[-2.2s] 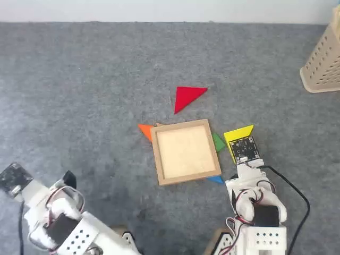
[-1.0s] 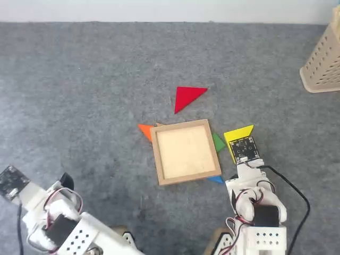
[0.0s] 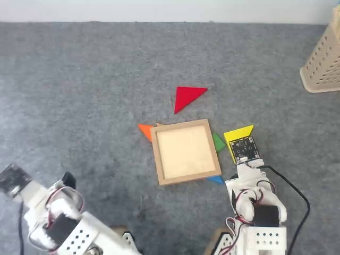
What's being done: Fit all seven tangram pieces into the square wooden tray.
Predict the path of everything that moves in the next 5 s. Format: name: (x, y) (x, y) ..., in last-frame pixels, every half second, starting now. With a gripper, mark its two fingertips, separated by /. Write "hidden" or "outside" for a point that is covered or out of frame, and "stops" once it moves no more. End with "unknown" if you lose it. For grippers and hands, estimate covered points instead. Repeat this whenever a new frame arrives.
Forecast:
large yellow triangle: (237, 141) (237, 141) (237, 141) (237, 141) (237, 141) (239, 141) (242, 140) (245, 140) (246, 140) (233, 136) (204, 131)
left gripper: (46, 196)/(68, 172) (95, 168)/(129, 159) (103, 167)/(139, 161) stops
right gripper: (234, 175)/(242, 172) (234, 175)/(242, 172) (253, 149)/(261, 149) (245, 139)/(255, 138) (228, 131)/(242, 129) (221, 130)/(239, 128) (221, 131)/(242, 131) (227, 133)/(248, 134) (237, 134)/(251, 137) (231, 131)/(238, 131) (203, 128)/(207, 125)

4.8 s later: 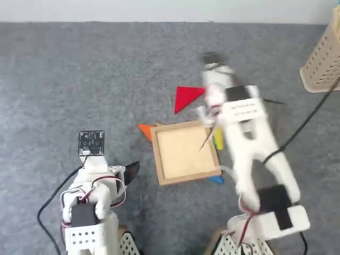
large yellow triangle: (217, 129) (184, 133) (181, 134) (181, 133) (181, 134) (182, 136) (182, 136) (184, 146) (189, 165) (192, 169) (199, 166)
square wooden tray: (186, 152) (186, 152) (186, 152) (186, 152) (186, 152) (186, 152) (186, 151) (185, 150) (186, 152) (188, 155) (195, 152)
right gripper: (214, 124)/(220, 123) (186, 135)/(186, 130) (184, 137)/(183, 131) (183, 138)/(184, 130) (184, 139)/(188, 130) (185, 140)/(192, 130) (184, 138)/(192, 129) (185, 145)/(192, 137) (194, 158)/(200, 151) (205, 150)/(212, 144) (218, 142)/(225, 138)

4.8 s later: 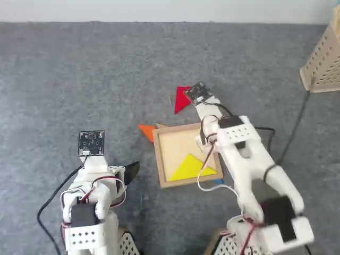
large yellow triangle: (192, 169) (209, 161) (226, 154) (236, 150) (251, 156) (234, 162) (221, 164) (216, 163) (210, 162) stops
square wooden tray: (188, 155) (206, 148) (225, 141) (237, 137) (252, 143) (233, 148) (219, 149) (214, 148) (209, 147) stops
green square: hidden hidden hidden (213, 145) (213, 145) (191, 146) (177, 146) (172, 147) (167, 147) stops
purple triangle: hidden hidden (177, 155) (177, 155) (177, 155) (171, 158) (166, 161) (163, 163) (159, 165) stops
small blue triangle: (213, 176) (213, 176) (213, 176) (213, 176) (213, 176) (198, 178) (188, 179) (182, 180) (177, 180) stops
left gripper: (103, 167)/(139, 161) (103, 167)/(139, 161) (103, 167)/(139, 161) (103, 167)/(139, 161) (103, 167)/(139, 161) (103, 167)/(139, 161) (99, 163)/(133, 157) (92, 157)/(123, 151) (84, 151)/(114, 144) (94, 156)/(126, 154) (100, 159)/(134, 161)
right gripper: (210, 143)/(218, 139) (229, 140)/(237, 137) (249, 136)/(256, 135) (262, 136)/(269, 137) (276, 142)/(283, 143) (257, 141)/(264, 140) (246, 141)/(253, 139) (245, 143)/(253, 141) (245, 145)/(253, 144) (224, 118)/(232, 114) (193, 102)/(201, 97)

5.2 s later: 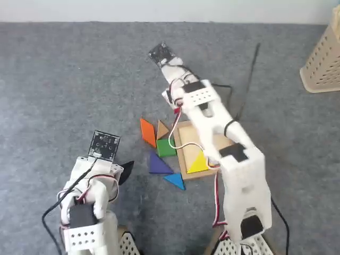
large red triangle: (188, 99) (199, 105) (212, 109) (218, 111) (218, 111) (253, 115) (269, 135) hidden hidden hidden (274, 140)
right gripper: (180, 101)/(187, 96) (194, 102)/(201, 97) (233, 104)/(240, 102) (223, 103)/(231, 100) (209, 108)/(216, 104) (257, 110)/(265, 109) (276, 131)/(283, 133) (276, 138)/(283, 137) (271, 141)/(278, 137) (267, 143)/(274, 137) (271, 143)/(279, 137)

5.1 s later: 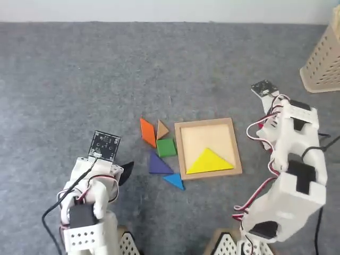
large red triangle: (274, 140) (275, 140) (275, 141) (276, 143) (276, 145) (277, 148) (273, 156) (273, 158) stops
right gripper: (272, 142)/(280, 137) (270, 142)/(281, 138) (269, 143)/(281, 139) (269, 144)/(281, 141) (269, 146)/(282, 144) (268, 147)/(283, 146) (266, 140)/(280, 141) (264, 152)/(282, 158) (261, 157)/(279, 161) (260, 160)/(277, 163) (263, 159)/(278, 161)

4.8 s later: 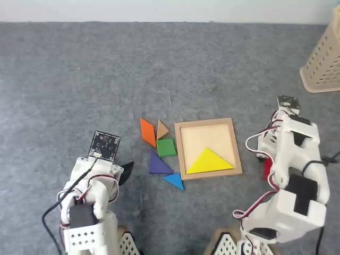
large red triangle: (272, 159) (272, 159) (271, 158) (266, 156) (263, 156) (263, 157) (263, 158) (263, 158) (265, 147) (231, 137) (193, 138)
right gripper: (262, 159)/(277, 162) (263, 158)/(278, 159) (263, 158)/(278, 159) (257, 145)/(273, 146) (254, 145)/(271, 146) (255, 153)/(270, 154) (254, 159)/(269, 159) (256, 159)/(268, 159) (261, 146)/(269, 146) (227, 134)/(235, 134) (189, 137)/(197, 135)

